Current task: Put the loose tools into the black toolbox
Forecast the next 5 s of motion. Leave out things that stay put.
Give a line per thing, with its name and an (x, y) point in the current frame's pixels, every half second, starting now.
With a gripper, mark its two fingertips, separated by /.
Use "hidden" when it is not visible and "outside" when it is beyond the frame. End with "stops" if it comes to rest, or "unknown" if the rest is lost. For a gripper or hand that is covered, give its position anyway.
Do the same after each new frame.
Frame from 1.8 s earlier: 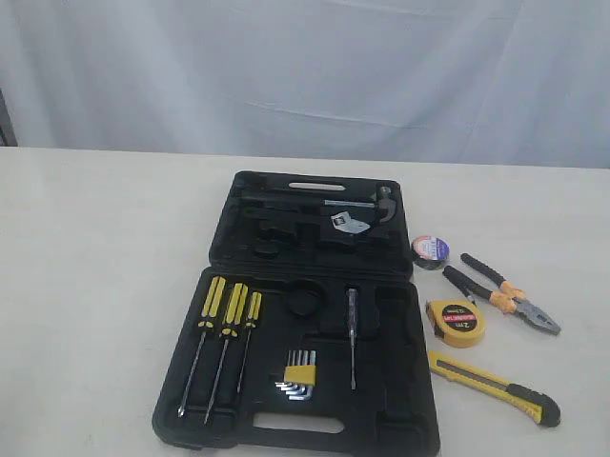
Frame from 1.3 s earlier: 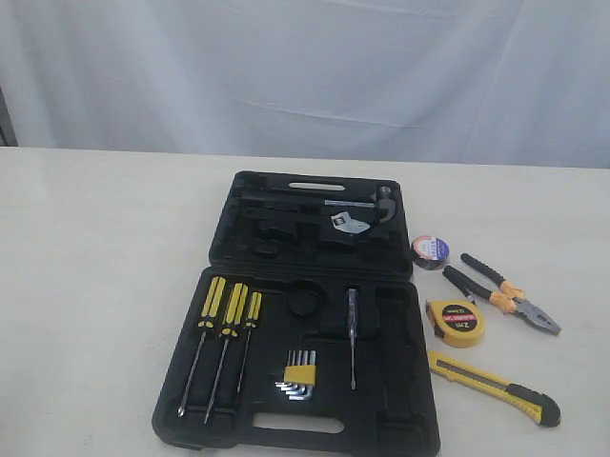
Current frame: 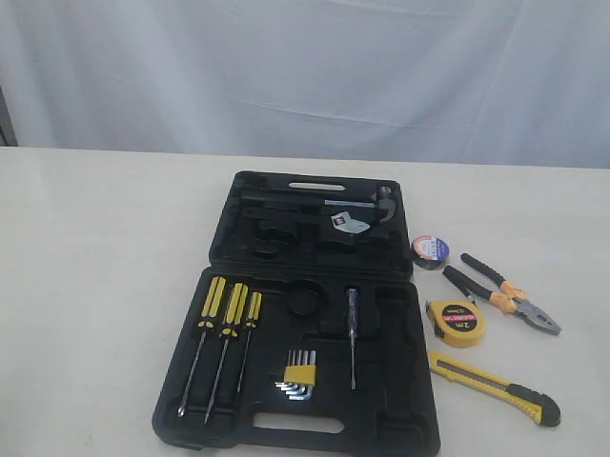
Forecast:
yellow utility knife: (494, 387) (494, 387) (494, 387) (494, 387) (494, 387) (494, 387) (495, 389) (501, 398) (532, 357) hidden hidden
robot's right gripper: outside outside (530, 316)/(530, 316) (503, 369)/(503, 369) (480, 372)/(495, 340) (474, 396)/(491, 358) (472, 409)/(489, 371) (489, 407)/(497, 384) (528, 378)/(534, 352) (476, 303)/(462, 272) (400, 298)/(376, 279)

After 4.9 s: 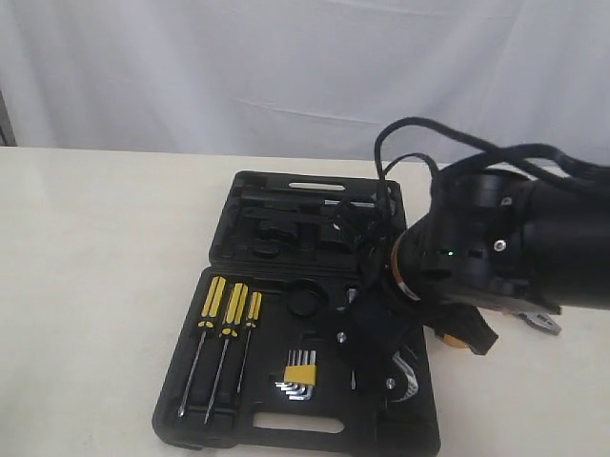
robot's right gripper: (401, 291)/(378, 270) (426, 311)/(399, 298) (440, 332)/(411, 324) (431, 336)/(401, 331) (419, 338)/(389, 332) (429, 340)/(399, 334) (429, 340)/(379, 330) (412, 304)/(386, 267) (472, 282)/(474, 281) (421, 315)/(421, 315) (412, 336)/(413, 336)

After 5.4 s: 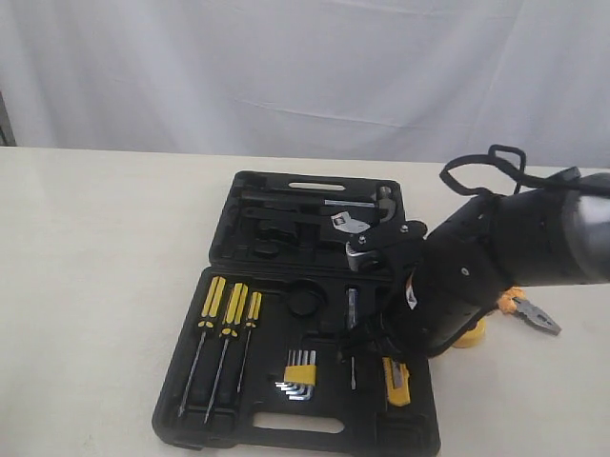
robot's right gripper: (397, 349)/(398, 349) (392, 331)/(392, 330) (460, 282)/(461, 282) (528, 270)/(529, 270) (519, 236)/(519, 235) (462, 202)/(462, 202) (431, 228)/(472, 219) (427, 233)/(469, 215) (418, 254)/(456, 234) (424, 255)/(462, 240) (411, 264)/(448, 250)

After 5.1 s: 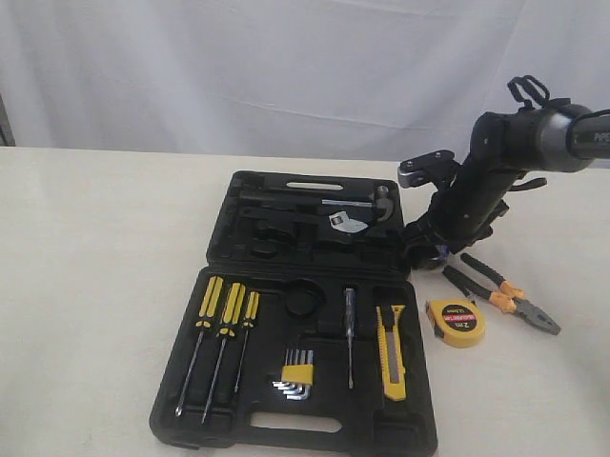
electrical tape roll: (430, 251) (429, 250) (372, 253) (315, 256) (302, 268) (300, 281) (300, 292) (302, 297) stops
robot's right gripper: (410, 263)/(447, 248) (411, 260)/(443, 248) (413, 225)/(449, 213) (296, 266)/(334, 244) (279, 307)/(317, 286) (276, 303)/(313, 281) (277, 302)/(314, 280) (274, 304)/(317, 278) (283, 297)/(310, 282) (296, 287)/(296, 287) (296, 292)/(296, 292)

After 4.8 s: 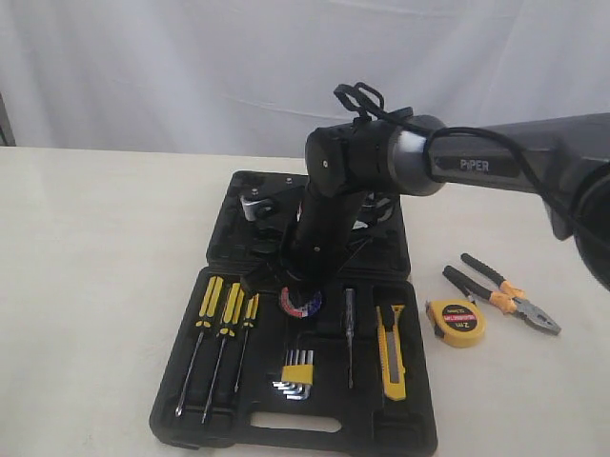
robot's right gripper: (296, 300)/(296, 300) (293, 284)/(293, 284) (295, 287)/(295, 287) (298, 290)/(298, 289) (342, 235)/(342, 235) (428, 268)/(428, 268) (460, 292)/(460, 292) (510, 287)/(510, 287) (452, 305)/(510, 304) (441, 282)/(504, 273) (436, 317)/(497, 307)

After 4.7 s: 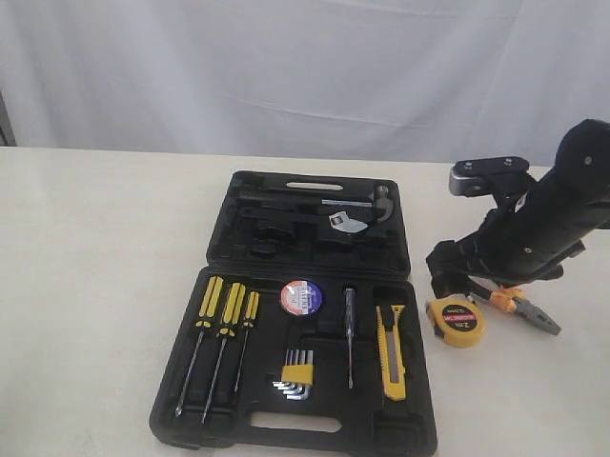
yellow tape measure: (457, 323) (457, 323) (460, 323) (449, 283) (416, 229) (399, 209) (384, 203) (383, 220) (386, 243) (381, 248) (381, 242)
robot's right gripper: (439, 288)/(502, 279) (436, 323)/(496, 314) (438, 331)/(487, 324) (433, 316)/(483, 311) (392, 235)/(442, 241) (375, 198)/(422, 211) (358, 202)/(404, 214) (357, 224)/(407, 235) (360, 246)/(408, 255) (354, 240)/(400, 251) (358, 241)/(404, 251)

